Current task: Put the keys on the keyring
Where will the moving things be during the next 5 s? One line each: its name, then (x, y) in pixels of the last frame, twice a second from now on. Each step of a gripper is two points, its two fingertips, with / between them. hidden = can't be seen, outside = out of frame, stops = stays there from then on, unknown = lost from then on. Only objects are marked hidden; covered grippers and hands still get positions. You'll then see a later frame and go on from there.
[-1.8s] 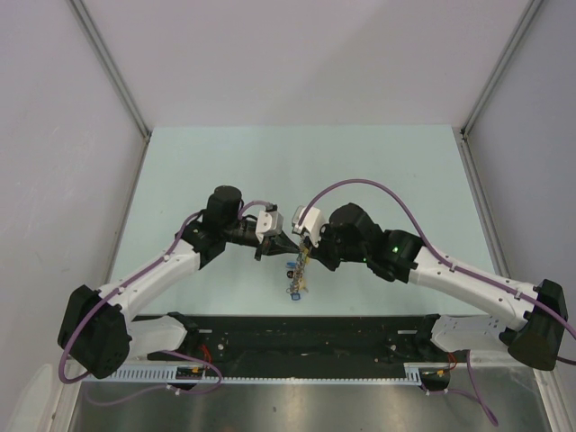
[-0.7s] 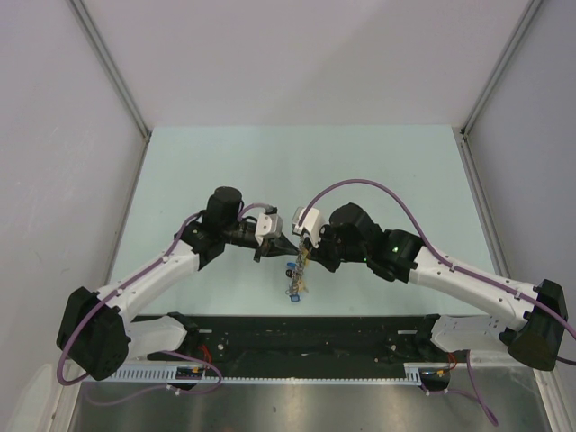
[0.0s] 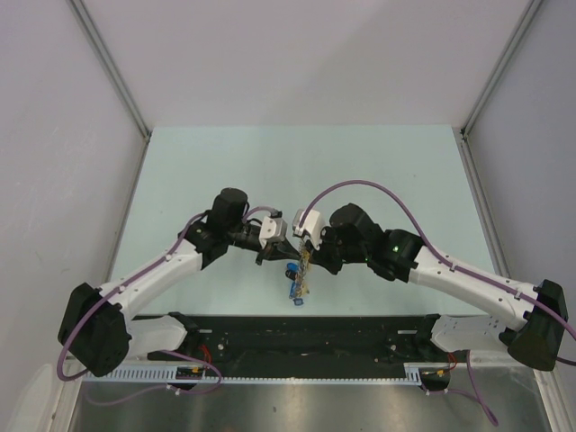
robot's right gripper: (309, 260)/(309, 260) (309, 262)/(309, 262) (309, 262)/(309, 262) (310, 259)/(312, 254) (319, 250)/(324, 240) (316, 255)/(318, 249) (313, 252)/(315, 248) (312, 252)/(313, 251) (313, 253)/(313, 253) stops

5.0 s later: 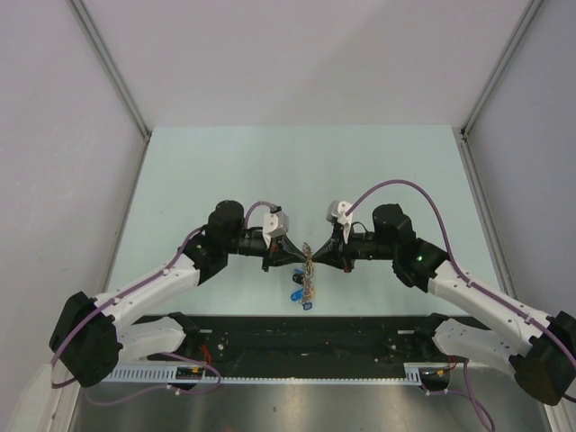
large keyring with tagged keys: (308, 274) (308, 274) (308, 274) (306, 273) (304, 270) (304, 269) (303, 269) (305, 282) stops
key with yellow tag: (311, 258) (311, 259) (311, 258) (310, 258) (309, 258) (309, 258) (309, 259) (315, 265) (320, 268) stops
robot's left gripper: (307, 260)/(307, 260) (308, 259)/(308, 259) (308, 258)/(308, 258) (303, 254)/(303, 254) (303, 251)/(303, 251) (303, 250)/(303, 250) (303, 250)/(303, 250) (296, 245)/(298, 252) (299, 243)/(300, 262) (308, 259)/(307, 267) (313, 264)/(312, 268)

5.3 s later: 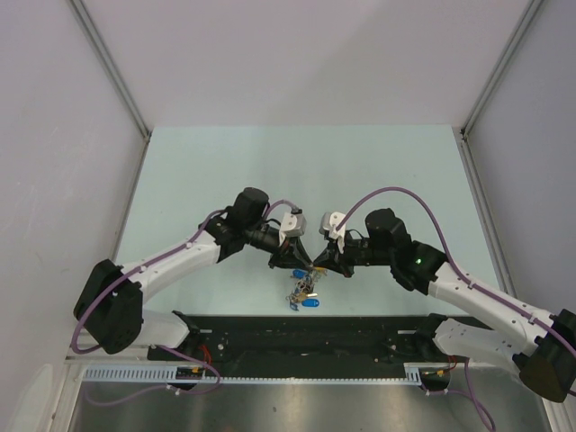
large keyring with tagged keys: (305, 286) (304, 281) (304, 274) (298, 275) (296, 286) (298, 289) (298, 289) (298, 289) (298, 286) stops
key with yellow tag: (320, 269) (321, 267) (315, 262) (308, 264) (311, 270) (312, 272) (313, 272) (314, 272) (311, 270) (307, 270) (306, 271)
robot's left gripper: (312, 265)/(311, 269) (313, 263)/(313, 263) (305, 251)/(305, 251) (296, 248)/(296, 249) (288, 235)/(294, 252) (298, 248)/(297, 260) (302, 261)/(301, 269) (304, 266)/(304, 266) (302, 265)/(302, 265) (299, 258)/(299, 258) (298, 256)/(298, 256)
robot's right gripper: (313, 263)/(313, 263) (316, 261)/(316, 261) (312, 258)/(312, 258) (303, 255)/(303, 255) (304, 261)/(304, 261) (305, 263)/(305, 263) (305, 265)/(305, 265) (306, 265)/(306, 265) (308, 263)/(308, 263) (307, 263)/(307, 263) (302, 266)/(302, 266)

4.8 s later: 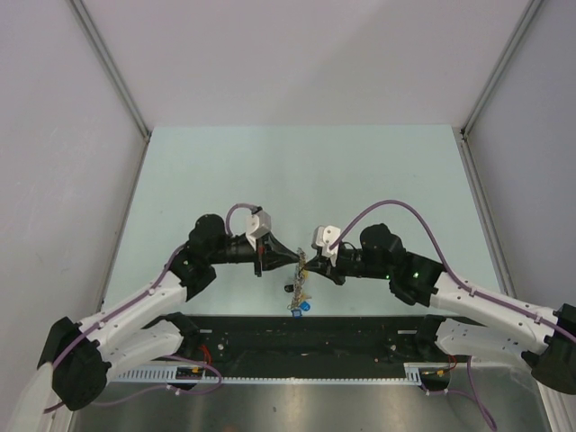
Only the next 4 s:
large keyring with tagged keys: (298, 283) (298, 284) (302, 272) (322, 181) (332, 171) (330, 207) stops
key with yellow tag: (305, 271) (308, 271) (319, 255) (327, 168) (332, 179) (339, 240) stops
robot's left gripper: (299, 257)/(299, 257) (292, 245)/(295, 254) (254, 205)/(278, 224) (208, 203)/(239, 207) (195, 206)/(227, 207) (178, 220)/(211, 218) (156, 232)/(190, 227) (144, 239)/(177, 229) (141, 241)/(174, 230)
robot's right gripper: (304, 267)/(304, 267) (302, 264)/(302, 264) (311, 241)/(311, 241) (326, 154)/(326, 154) (328, 180)/(328, 180) (334, 234)/(337, 233) (360, 203)/(390, 200) (422, 207)/(459, 210) (424, 220)/(462, 219)

